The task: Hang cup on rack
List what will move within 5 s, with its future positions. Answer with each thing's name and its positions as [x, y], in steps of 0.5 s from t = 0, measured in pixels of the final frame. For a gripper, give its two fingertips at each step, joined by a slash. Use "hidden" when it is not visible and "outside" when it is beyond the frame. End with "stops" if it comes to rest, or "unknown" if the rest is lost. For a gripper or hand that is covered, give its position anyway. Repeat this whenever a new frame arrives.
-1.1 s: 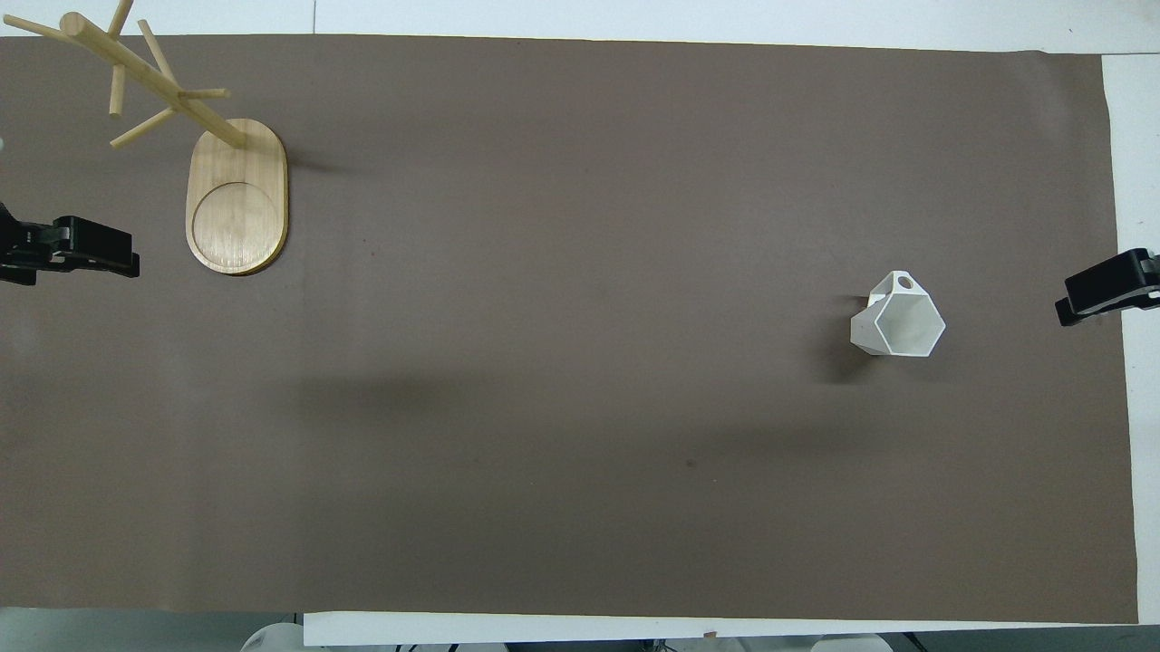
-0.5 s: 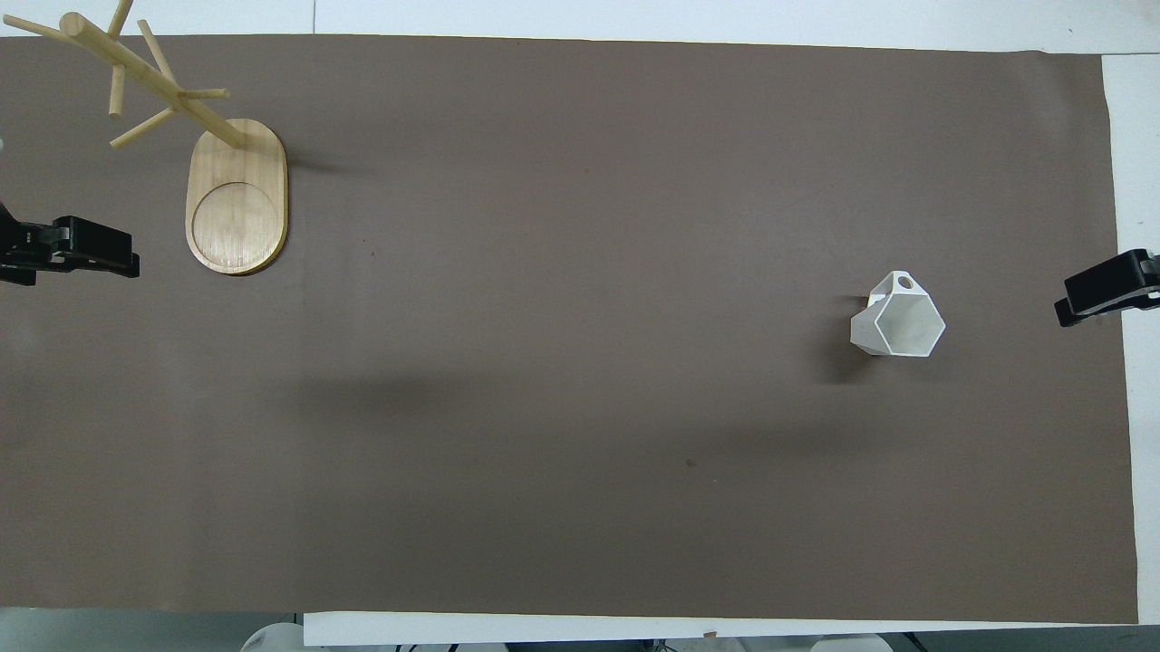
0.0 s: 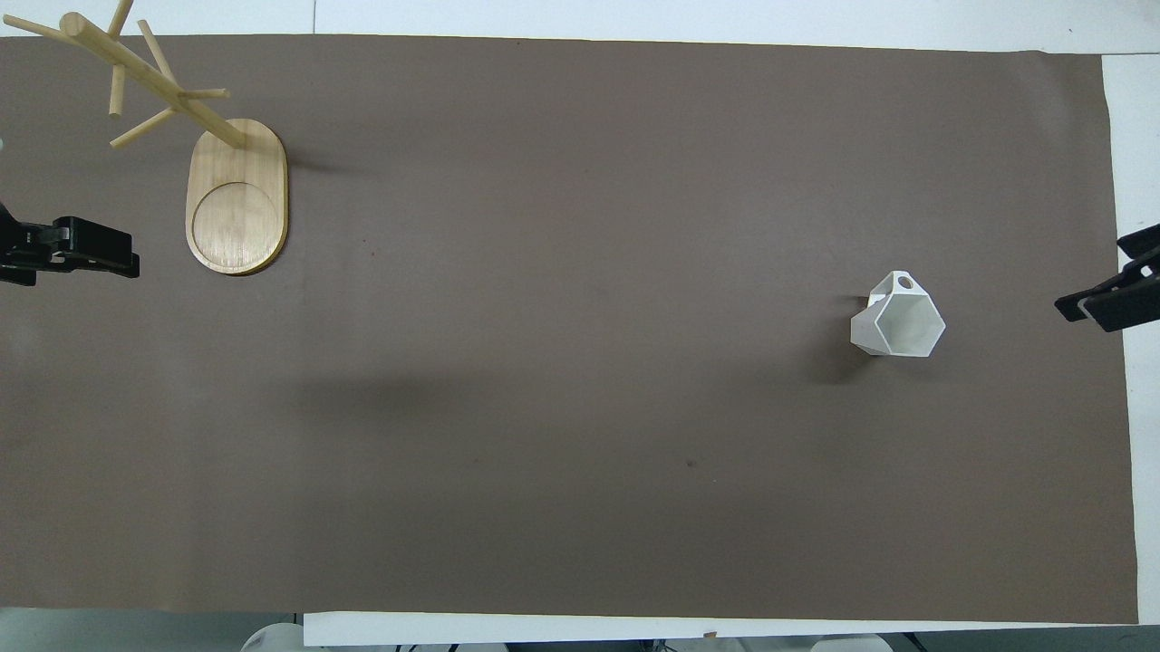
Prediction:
white faceted cup: [899, 317] [899, 317] [899, 317] [899, 317] [899, 317] [897, 321] [889, 330] [851, 318] [662, 263] [492, 251] [450, 262]
robot's left gripper: [126, 265]/[28, 274] [122, 254]/[24, 264] [92, 185]/outside [100, 188]/outside [100, 189]/outside [100, 189]/outside [100, 189]/outside [100, 189]/outside [100, 189]/outside [179, 194]/[81, 212] [391, 248]/[304, 268]
robot's right gripper: [1126, 250]/[1066, 307] [1061, 255]/[1063, 320] [972, 284]/[981, 351] [919, 302]/[925, 368] [894, 296]/[900, 361] [881, 308]/[888, 372] [851, 313]/[862, 377] [826, 312]/[835, 364] [624, 248]/[630, 304] [468, 241]/[455, 298] [448, 250]/[434, 308]

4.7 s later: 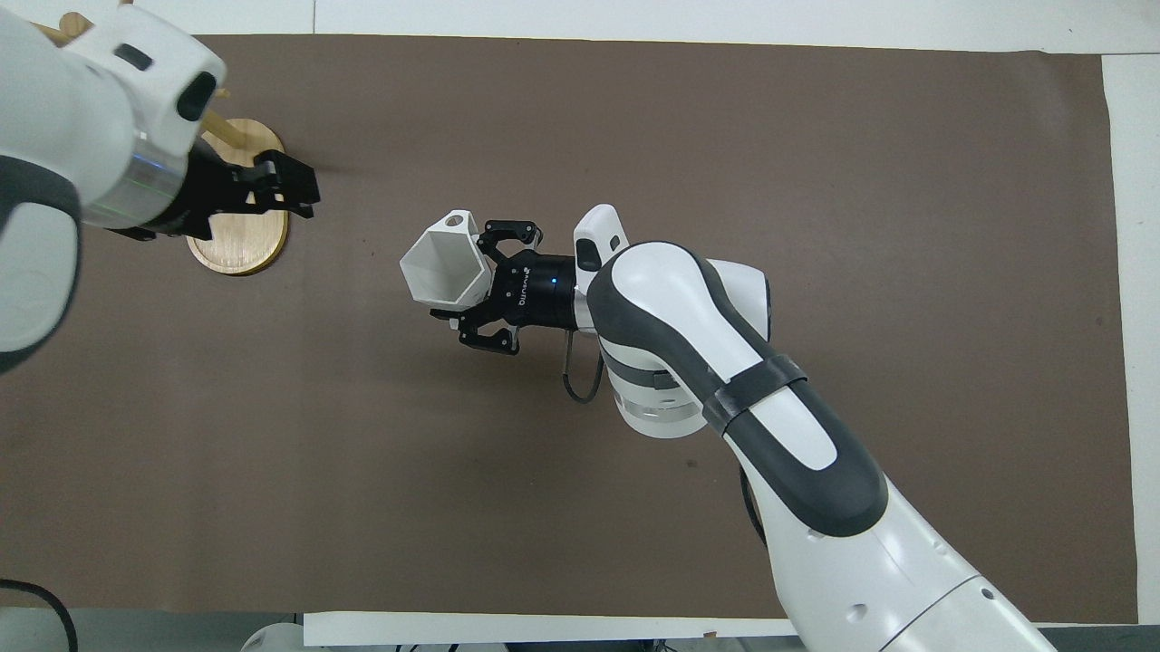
white faceted cup: [448, 263] [451, 261] [454, 256] [456, 250] [434, 210] [366, 142] [310, 125] [265, 120] [237, 124] stops
robot's left gripper: [296, 205]/[203, 226] [419, 263]/[341, 282] [420, 280]/[394, 287] [418, 272]/[414, 274] [412, 242]/[409, 244] [329, 170]/[326, 172] [283, 159]/[282, 161] [245, 158]/[244, 160] [218, 159]/[217, 162] [186, 187]/[177, 220] [128, 191]/[117, 251]
robot's right gripper: [447, 252]/[433, 310] [449, 248]/[435, 306] [448, 247]/[433, 305] [451, 241]/[434, 298] [482, 217]/[459, 289] [644, 218]/[631, 288] [782, 186]/[768, 255] [908, 139]/[892, 214] [1005, 146]/[964, 213] [1140, 269]/[1051, 296] outside/[1067, 320]

